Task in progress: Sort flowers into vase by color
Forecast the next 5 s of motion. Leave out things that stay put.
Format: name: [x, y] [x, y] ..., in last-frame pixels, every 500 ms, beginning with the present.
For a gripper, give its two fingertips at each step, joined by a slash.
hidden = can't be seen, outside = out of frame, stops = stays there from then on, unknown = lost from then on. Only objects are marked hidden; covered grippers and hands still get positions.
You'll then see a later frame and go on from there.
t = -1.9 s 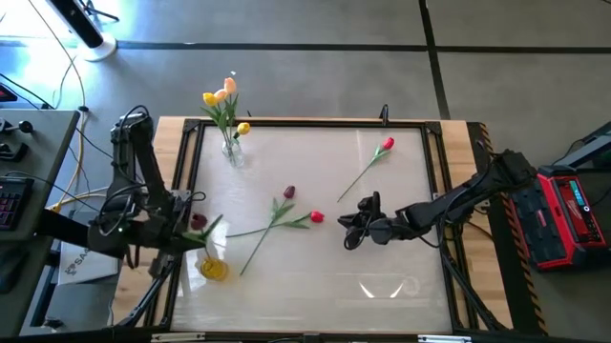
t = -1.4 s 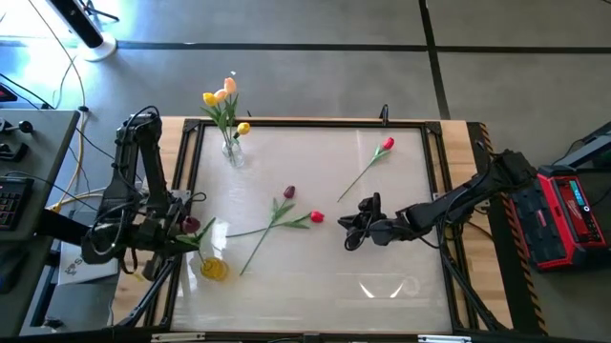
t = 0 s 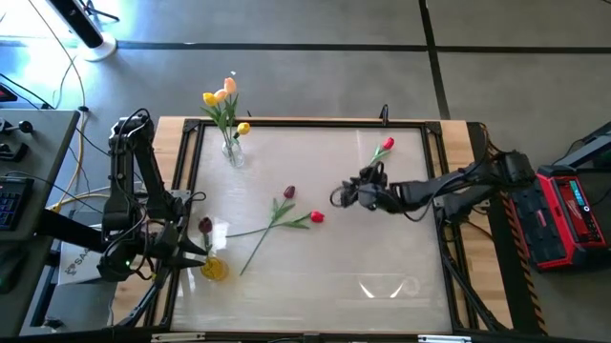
red tulip: [372, 162] [372, 162] [372, 162] [372, 162] hidden [340, 164] [314, 167] [295, 173] [288, 191] [287, 201] [287, 209]
robot's left gripper: [207, 255]/[205, 263] [210, 252]/[208, 260] [212, 251]/[210, 259] [212, 252]/[209, 260] [212, 251]/[210, 260] [210, 246]/[207, 254] [207, 241]/[204, 250] [202, 229]/[200, 240] [221, 221]/[219, 241] [237, 215]/[233, 236] [265, 215]/[262, 234]
robot's right gripper: [343, 182]/[350, 179] [363, 168]/[372, 170] [366, 164]/[373, 168] [368, 167]/[374, 168] [374, 168]/[374, 168] [351, 166]/[351, 166] [314, 171]/[314, 171] [295, 181]/[295, 181] [286, 200]/[286, 200] [285, 207]/[285, 207] [285, 216]/[285, 216]

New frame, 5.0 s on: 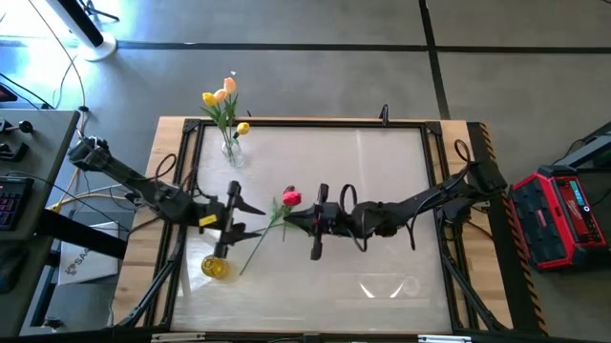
red tulip: [287, 209] [287, 212] [287, 212] [287, 197] [282, 202] [280, 205] [280, 202] [250, 171] [228, 157] [223, 166] [223, 181]
robot's left gripper: [265, 215]/[262, 234] [266, 215]/[263, 233] [232, 200]/[228, 220] [241, 194]/[240, 215] [269, 198]/[267, 219] [279, 201]/[277, 219] [274, 212]/[274, 213] [248, 176]/[248, 176] [219, 169]/[219, 169] [221, 180]/[221, 180] [226, 193]/[226, 193]
robot's right gripper: [285, 216]/[285, 216] [284, 219]/[284, 219] [284, 220]/[284, 220] [282, 205]/[282, 205] [272, 209]/[272, 209] [271, 211]/[271, 211] [271, 215]/[271, 210] [279, 186]/[284, 178] [282, 190]/[287, 182] [286, 193]/[290, 186] [290, 201]/[294, 194]

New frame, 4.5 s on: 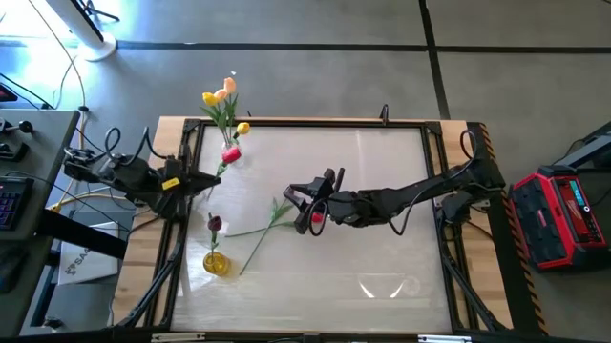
red tulip: [223, 166] [223, 181] [221, 191] [208, 208] [195, 224] [186, 238] [194, 242] [195, 238] [195, 234] [198, 227] [196, 221]
robot's left gripper: [221, 180]/[221, 180] [226, 193]/[226, 193] [226, 205]/[226, 205] [205, 232]/[205, 232] [193, 243]/[193, 243] [196, 250]/[196, 250] [207, 249]/[203, 254] [205, 239]/[198, 250] [205, 224]/[198, 234] [205, 216]/[199, 226] [205, 208]/[199, 219]
robot's right gripper: [286, 193]/[290, 186] [290, 201]/[294, 194] [308, 207]/[313, 201] [310, 209]/[315, 203] [310, 207]/[316, 201] [310, 207]/[316, 201] [307, 210]/[313, 204] [292, 212]/[299, 206] [288, 213]/[292, 205] [303, 218]/[305, 213] [305, 217]/[307, 212]

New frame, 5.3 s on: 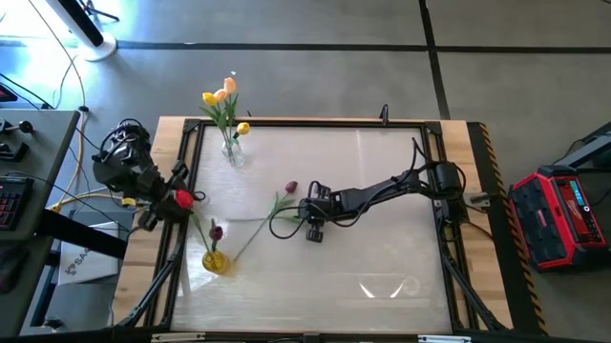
dark purple tulip: [215, 238] [215, 237] [215, 236] [216, 235] [216, 235] [216, 235] [218, 236] [226, 240] [227, 238] [223, 239] [219, 239]
red tulip: [193, 216] [193, 222] [194, 227] [194, 232] stops
red tulip: [287, 219] [288, 219] [289, 220] [293, 221] [304, 219] [317, 217] [327, 216] [307, 225] [306, 213] [299, 204] [292, 196]
robot's left gripper: [200, 201]/[194, 212] [200, 224]/[192, 235] [200, 229]/[184, 248] [197, 187]/[188, 210] [206, 181]/[204, 204] [218, 180]/[220, 203] [232, 177]/[238, 199] [248, 187]/[254, 208] [241, 173]/[248, 195] [246, 171]/[251, 195] [274, 179]/[277, 201]
robot's right gripper: [306, 217]/[307, 215] [307, 216]/[307, 216] [308, 218]/[308, 218] [316, 218]/[316, 218] [338, 212]/[338, 212] [333, 216]/[333, 216] [332, 220]/[332, 220] [323, 226]/[323, 226] [321, 216]/[321, 216] [317, 216]/[317, 216] [304, 202]/[304, 202]

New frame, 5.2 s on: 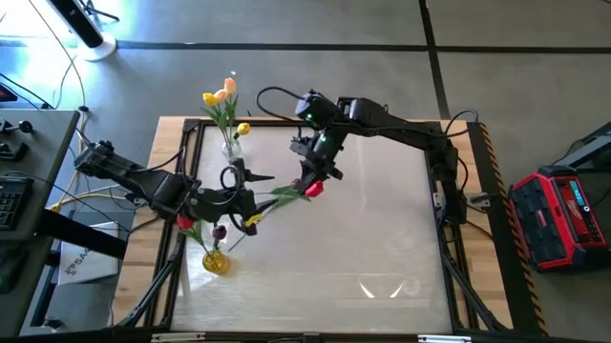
red tulip: [289, 192] [286, 188] [282, 181] [263, 159] [246, 144] [233, 152] [210, 172] [188, 192] [165, 212] [140, 220] [132, 223]
robot's left gripper: [273, 177]/[277, 197] [273, 181]/[274, 191] [267, 182]/[267, 182] [243, 158]/[243, 158] [233, 152]/[233, 152] [217, 159]/[217, 159] [204, 179]/[204, 179] [192, 195]/[192, 195] [185, 214]/[185, 214] [157, 221]/[157, 221] [155, 229]/[155, 229]
robot's right gripper: [302, 195]/[302, 195] [298, 188]/[298, 188] [292, 181]/[292, 181] [276, 151]/[276, 151] [282, 160]/[281, 156] [277, 164]/[278, 154] [280, 171]/[282, 160] stops

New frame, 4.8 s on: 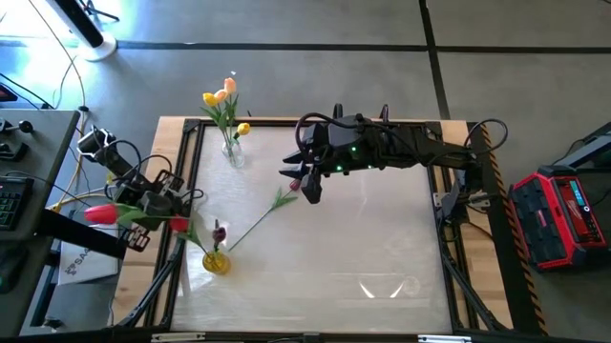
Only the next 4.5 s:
red tulip: [190, 233] [199, 234] [198, 233] [198, 233] [199, 232] [199, 232] [200, 232] stops
red tulip: [124, 215] [143, 233] [158, 240] [173, 235] [184, 227] [189, 214] [202, 209] [215, 204] [225, 194] [230, 177]
robot's left gripper: [150, 218]/[150, 218] [167, 235]/[167, 235] [174, 242]/[174, 242] [195, 260]/[195, 260] [186, 229]/[186, 229] [197, 216]/[197, 216] [207, 214]/[207, 214] [216, 208]/[216, 208] [221, 207]/[222, 208] [219, 190]/[223, 203]
robot's right gripper: [281, 171]/[284, 162] [281, 171]/[284, 162] [285, 174]/[289, 166] [288, 176]/[291, 167] [263, 192]/[265, 181] [235, 225]/[233, 212] [224, 218]/[222, 200] [225, 209]/[223, 195] [223, 197]/[223, 196] [231, 175]/[231, 175]

